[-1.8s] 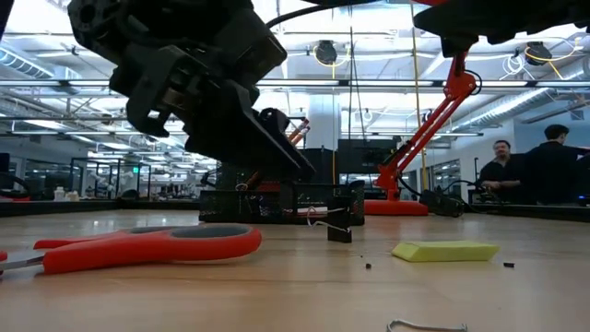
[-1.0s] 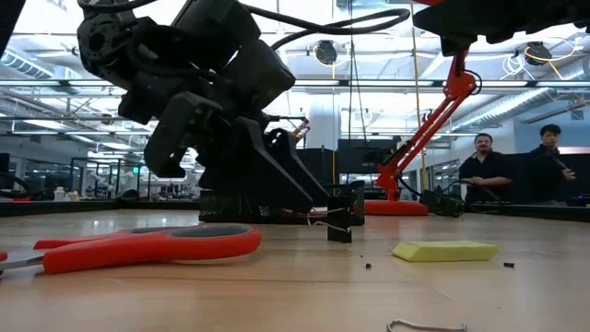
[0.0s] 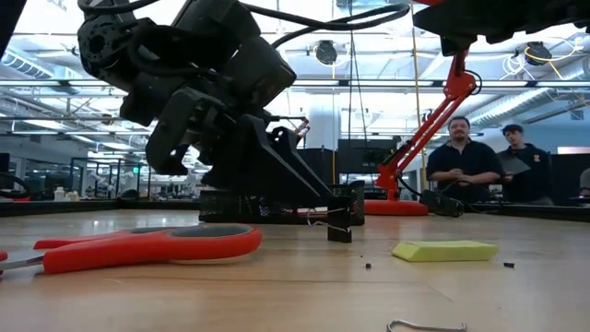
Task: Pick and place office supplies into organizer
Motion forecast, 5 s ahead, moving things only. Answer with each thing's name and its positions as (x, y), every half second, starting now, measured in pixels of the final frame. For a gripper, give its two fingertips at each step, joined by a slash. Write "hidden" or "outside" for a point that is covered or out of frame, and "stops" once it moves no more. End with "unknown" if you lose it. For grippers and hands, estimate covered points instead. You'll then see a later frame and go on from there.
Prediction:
black binder clip: (336, 220) (336, 220) (336, 220) (340, 192) (307, 157) (273, 123) (251, 134) (235, 176) (233, 193) (234, 201) (232, 203)
robot's left gripper: (327, 198)/(314, 202) (325, 215)/(312, 221) (323, 216)/(316, 219) (321, 198)/(321, 198) (285, 76)/(284, 77) (252, 91)/(252, 91) (234, 136)/(234, 136) (226, 167)/(226, 167) (232, 180)/(232, 180) (227, 186)/(227, 187) (235, 175)/(234, 180)
robot's right gripper: (415, 20)/(415, 20) (415, 20)/(415, 20) (415, 20)/(415, 20) (415, 22)/(415, 22) (425, 19)/(425, 19) (438, 40)/(438, 40) (438, 41)/(438, 41) (437, 41)/(437, 41) (430, 53)/(430, 53) stops

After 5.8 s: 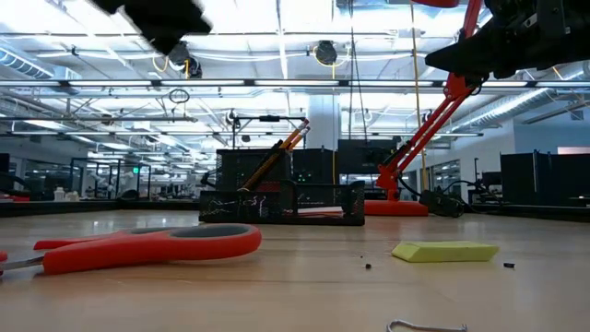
red-handled scissors: (124, 248) (124, 248) (124, 248) (124, 248) (124, 248) (124, 248) (124, 248) (121, 247) (117, 246) (131, 236) (165, 208)
robot's left gripper: (216, 31)/(208, 18) (171, 59)/(160, 37) (205, 35)/(200, 11) (184, 175)/(186, 166) (239, 172)/(235, 167) (259, 170)/(247, 166) (278, 176)/(254, 174) (290, 228)/(252, 240) (273, 199)/(232, 203) (247, 244)/(202, 260) (233, 263)/(224, 266)
robot's right gripper: (428, 58)/(428, 58) (429, 57)/(429, 57) (455, 40)/(455, 40) (463, 24)/(463, 24) (459, 30)/(459, 30) (459, 30)/(459, 30) (458, 33)/(458, 33) stops

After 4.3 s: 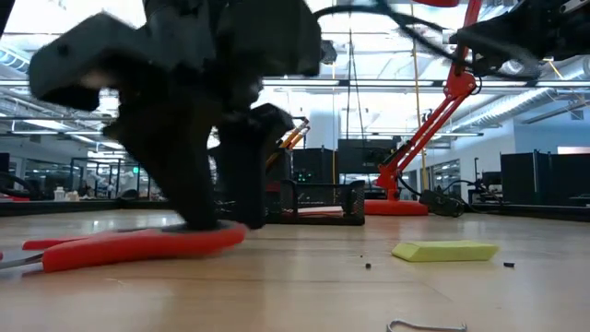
red-handled scissors: (118, 247) (151, 219) (185, 191) (211, 152) (232, 106) (249, 90) (258, 120) (266, 150) (268, 150) (267, 143) (271, 125)
robot's left gripper: (262, 221)/(220, 234) (240, 259)/(207, 271) (251, 246)/(243, 250) (300, 48)/(299, 50) (257, 1)/(258, 5) (254, 49)/(255, 52) (277, 94)/(276, 97) (293, 114)/(292, 117) (296, 123)/(294, 127) (291, 98)/(285, 116) (288, 66)/(286, 86)

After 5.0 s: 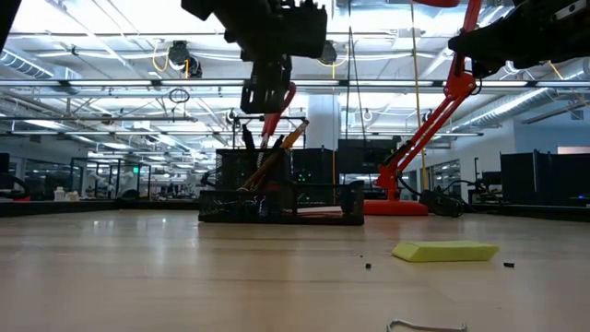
red-handled scissors: (271, 125) (278, 145) (279, 148) stops
robot's left gripper: (288, 66)/(286, 86) (288, 97)/(286, 115) (271, 36)/(273, 55) (184, 17)/(191, 15) (175, 20)/(175, 20) (162, 52)/(162, 52) (167, 79)/(166, 78) (174, 86)/(174, 86) stops
robot's right gripper: (451, 42)/(451, 42) (451, 42)/(451, 42) (451, 42)/(451, 42) (451, 41)/(451, 41) (446, 55)/(446, 55) (441, 49)/(441, 49) (436, 54)/(436, 54) (384, 105)/(384, 105) (347, 161)/(347, 161) (343, 193)/(343, 193) (345, 195)/(345, 195)

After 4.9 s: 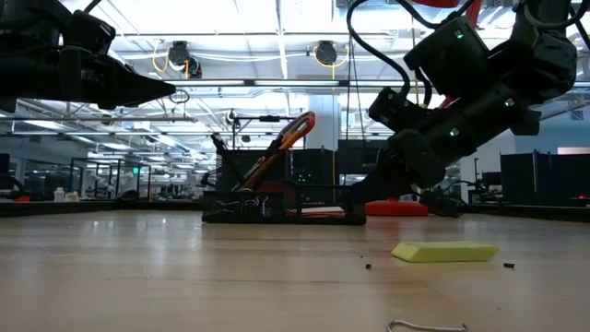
red-handled scissors: (278, 150) (278, 150) (278, 150) (278, 150) (278, 150) (278, 150) (278, 150) (278, 150) (278, 150) (278, 150) (267, 146)
yellow eraser: (445, 251) (445, 251) (445, 251) (445, 251) (445, 251) (441, 250) (437, 249) (407, 225) (328, 168) (248, 112) (246, 146)
robot's left gripper: (176, 88)/(174, 87) (175, 91)/(174, 91) (175, 93)/(174, 92) (175, 94)/(174, 94) (175, 98)/(173, 97) stops
robot's right gripper: (345, 194)/(345, 194) (345, 146)/(345, 146) (393, 57)/(382, 67) (418, 129)/(392, 141) (445, 207)/(408, 208) (458, 259)/(422, 247) (446, 262)/(434, 256) (413, 208)/(404, 206) (294, 119)/(293, 120) (260, 106)/(262, 107) (257, 145)/(259, 145)

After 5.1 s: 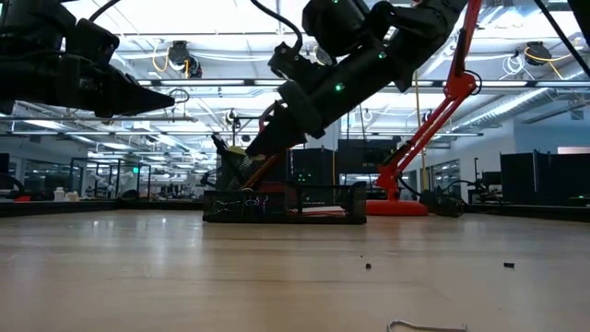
red-handled scissors: (265, 145) (272, 147) (274, 148) (273, 148) (274, 148) (278, 149) (278, 149) (282, 149) stops
yellow eraser: (245, 153) (257, 167) (259, 171) (256, 175) (255, 179) (256, 182) (258, 195) (259, 201) stops
robot's right gripper: (256, 148)/(259, 148) (267, 157)/(269, 154) (272, 163)/(273, 160) (270, 181)/(272, 177) (271, 181)/(273, 177) (274, 182)/(275, 177) (273, 184)/(277, 176) (272, 143)/(275, 138) (308, 76)/(308, 76) (343, 105)/(343, 105) (377, 84)/(377, 84)

